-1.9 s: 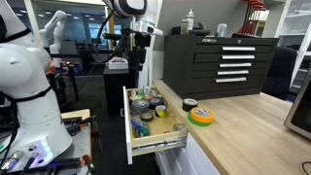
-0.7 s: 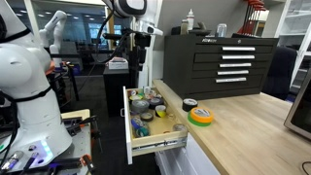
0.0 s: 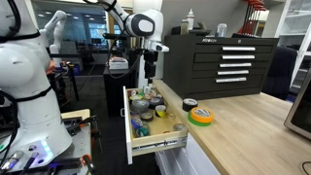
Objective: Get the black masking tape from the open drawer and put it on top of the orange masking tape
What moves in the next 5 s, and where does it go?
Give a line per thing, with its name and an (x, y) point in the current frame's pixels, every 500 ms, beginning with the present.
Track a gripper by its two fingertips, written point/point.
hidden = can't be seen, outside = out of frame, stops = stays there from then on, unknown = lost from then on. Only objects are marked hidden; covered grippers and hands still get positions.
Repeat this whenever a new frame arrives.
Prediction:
gripper: (151, 83)/(147, 79) (155, 88)/(151, 83) (155, 88)/(151, 83) (154, 93)/(150, 88) (151, 102)/(145, 96) (150, 104)/(143, 99) (153, 106)/(146, 101) (153, 113)/(146, 107) (153, 117)/(146, 112) (155, 120)/(148, 114) (156, 122)/(150, 118)

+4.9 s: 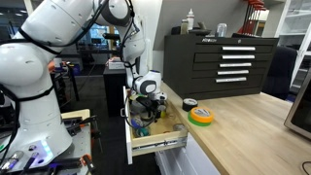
black masking tape roll: (147, 117) (148, 117) (147, 115) (153, 107) (159, 99) (167, 93) (182, 98) (194, 103) (198, 105) (199, 106) (199, 108)
gripper: (156, 122)/(150, 117) (154, 121)/(152, 120) (151, 119)/(150, 118) (154, 109)/(153, 108) (161, 96)/(160, 96) (173, 95)/(172, 95) (189, 106)/(187, 105) (202, 105)/(200, 104) (205, 110)/(203, 109) (209, 106)/(202, 104) (202, 90)/(191, 88)

